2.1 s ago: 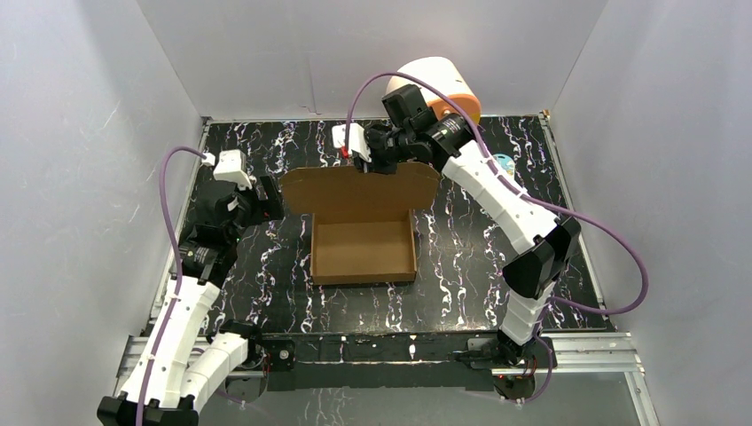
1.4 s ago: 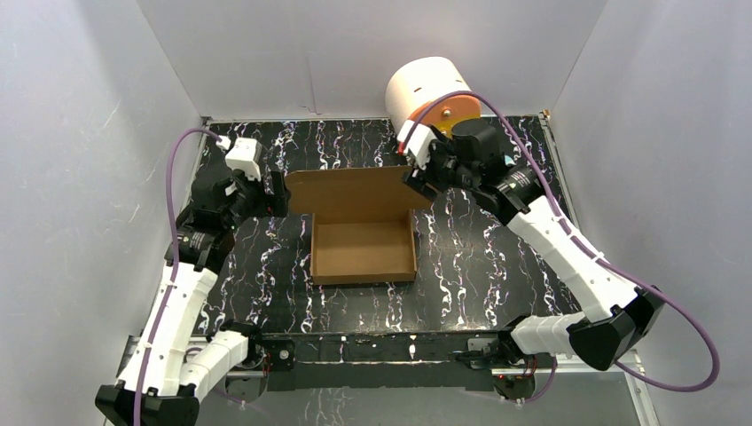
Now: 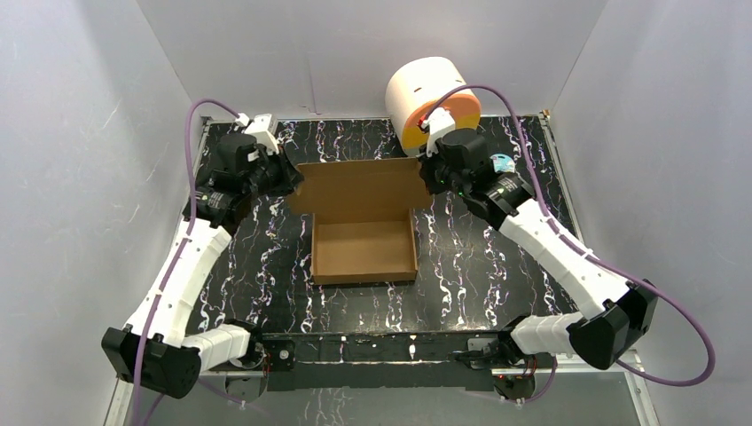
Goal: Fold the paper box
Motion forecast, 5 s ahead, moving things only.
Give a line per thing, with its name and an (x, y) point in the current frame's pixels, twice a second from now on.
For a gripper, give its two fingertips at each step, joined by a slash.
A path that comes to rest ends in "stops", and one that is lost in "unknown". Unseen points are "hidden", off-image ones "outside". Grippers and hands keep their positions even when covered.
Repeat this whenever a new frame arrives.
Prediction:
robot's left gripper: (302, 177)/(304, 177) (309, 182)/(314, 181) (292, 181)/(316, 180) (280, 185)/(315, 197) (276, 190)/(309, 201) (279, 190)/(305, 197) (296, 196)/(303, 197) (308, 196)/(311, 196) (316, 194)/(320, 193) (318, 190)/(323, 189) (315, 203)/(322, 201)
robot's right gripper: (421, 172)/(421, 172) (420, 172)/(420, 172) (410, 183)/(435, 170) (429, 198)/(451, 177) (427, 191)/(438, 177) (427, 185)/(435, 175) (428, 184)/(429, 182) (419, 187)/(420, 187) (419, 184)/(420, 183) (417, 184)/(419, 184) (415, 198)/(420, 197)

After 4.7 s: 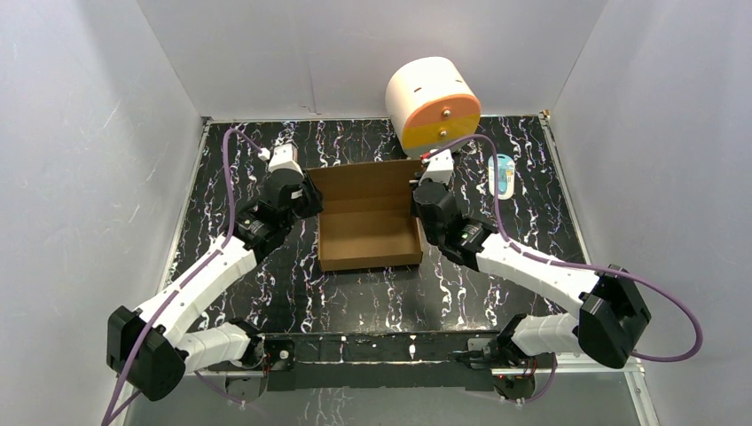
brown cardboard box: (368, 214) (368, 229) (367, 235) (367, 235) (367, 235) (367, 237) (368, 240) (369, 243) (367, 240) stops
robot's left gripper: (316, 195)/(322, 194) (313, 214)/(323, 212) (290, 234)/(316, 228) (285, 188)/(317, 184) (302, 199)/(330, 198) (302, 239)/(327, 237) (301, 253)/(326, 248) (302, 260)/(326, 254) (303, 259)/(325, 251) (295, 233)/(324, 223) (266, 211)/(298, 201)
robot's right gripper: (415, 187)/(419, 187) (413, 208)/(421, 207) (409, 227)/(433, 218) (407, 190)/(439, 177) (406, 203)/(434, 192) (410, 238)/(433, 229) (408, 250)/(428, 242) (410, 254)/(429, 248) (405, 250)/(424, 245) (397, 248)/(420, 233) (372, 278)/(384, 249)

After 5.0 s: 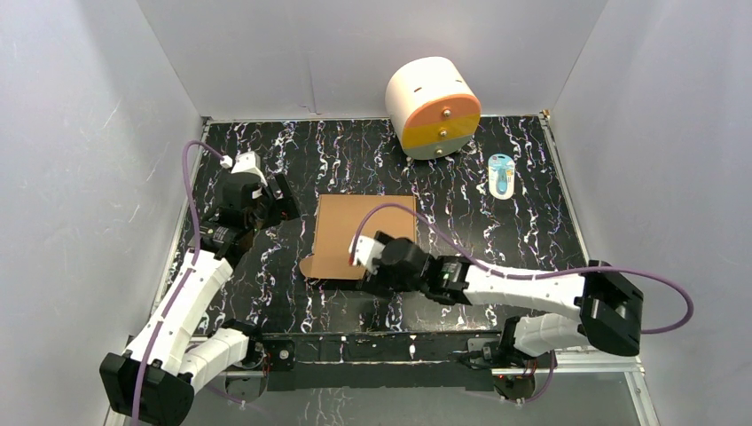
robot's left gripper: (265, 211)/(297, 201) (250, 218)/(285, 210) (248, 217)/(282, 209) (245, 193)/(281, 186) (250, 196)/(285, 190) (255, 205)/(289, 200) (256, 205)/(291, 203) (259, 210)/(293, 209) (270, 213)/(298, 213) (285, 214)/(298, 214) (296, 215)/(300, 214)
robot's right gripper: (371, 281)/(382, 251) (366, 284)/(365, 262) (365, 259)/(365, 259) (356, 241)/(356, 241) (371, 213)/(371, 213) (355, 206)/(355, 206) (364, 219)/(367, 199) (395, 210)/(411, 187) (411, 209)/(426, 197) (417, 203)/(422, 199) (410, 207)/(415, 205)

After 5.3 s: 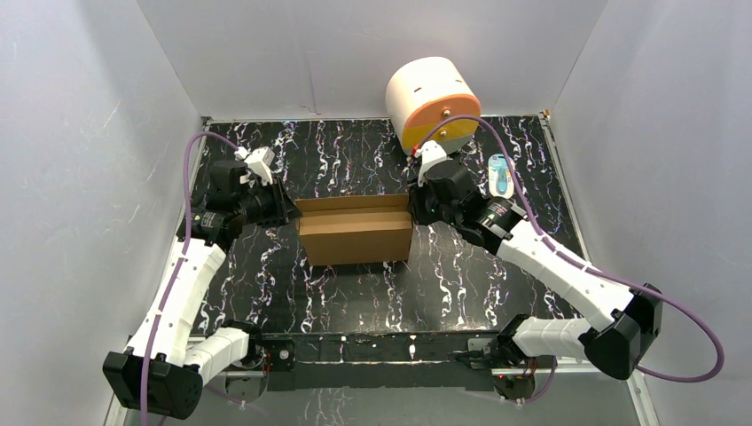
robot's left gripper: (298, 214)/(302, 213) (299, 213)/(302, 213) (298, 213)/(301, 212) (298, 213)/(301, 212) (295, 214)/(298, 214) (294, 224)/(300, 223) (280, 216)/(301, 210) (282, 202)/(298, 195) (293, 208)/(299, 205) (294, 217)/(301, 214) (294, 218)/(301, 215)
robot's right gripper: (407, 207)/(412, 205) (406, 205)/(411, 204) (408, 205)/(411, 204) (407, 206)/(411, 205) (406, 209)/(410, 208) (406, 214)/(412, 212) (406, 205)/(423, 199) (404, 192)/(418, 188) (405, 202)/(413, 199) (405, 217)/(419, 212) (403, 200)/(416, 197)

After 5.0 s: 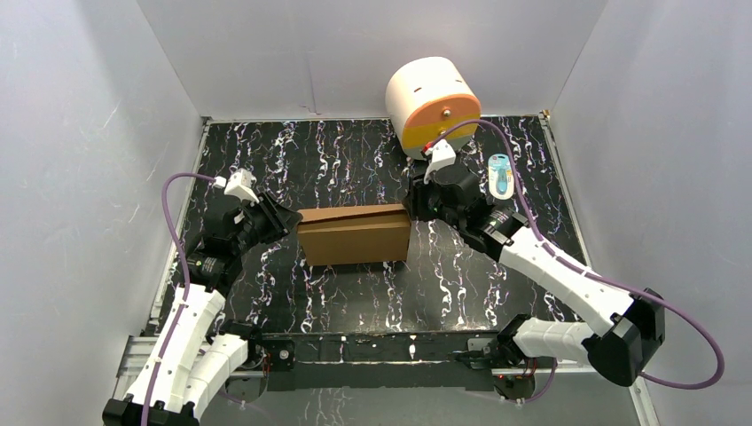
brown cardboard box: (354, 234) (355, 234) (356, 234) (357, 234) (359, 230) (364, 224) (371, 221) stops
robot's left gripper: (294, 219)/(301, 215) (295, 224)/(304, 219) (298, 226)/(307, 221) (302, 225)/(308, 221) (304, 223)/(309, 219) (311, 216)/(315, 212) (318, 219)/(321, 216) stops
robot's right gripper: (403, 200)/(416, 197) (409, 211)/(420, 208) (408, 213)/(418, 211) (410, 216)/(417, 214) (410, 218)/(415, 217) (415, 202)/(420, 201) (421, 199)/(426, 197) stops

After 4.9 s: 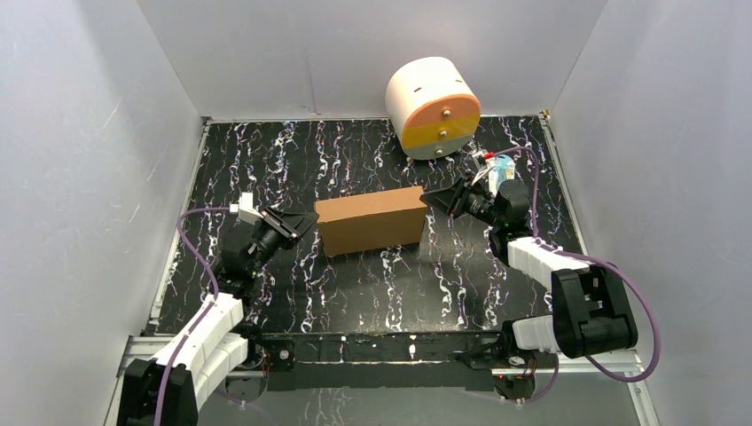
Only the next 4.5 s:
robot's left gripper: (317, 222)/(318, 220) (308, 224)/(316, 214) (297, 197)/(321, 189) (341, 198)/(365, 220) (350, 192)/(366, 222) (359, 201)/(369, 223) (367, 210)/(373, 235) (369, 220)/(373, 242) (366, 234)/(370, 264) (367, 229)/(380, 263)
robot's right gripper: (422, 201)/(425, 200) (420, 198)/(427, 196) (418, 192)/(435, 187) (433, 203)/(454, 188) (433, 208)/(454, 193) (433, 210)/(454, 195) (437, 211)/(459, 195) (449, 210)/(477, 194) (452, 211)/(480, 196) (457, 211)/(488, 198)

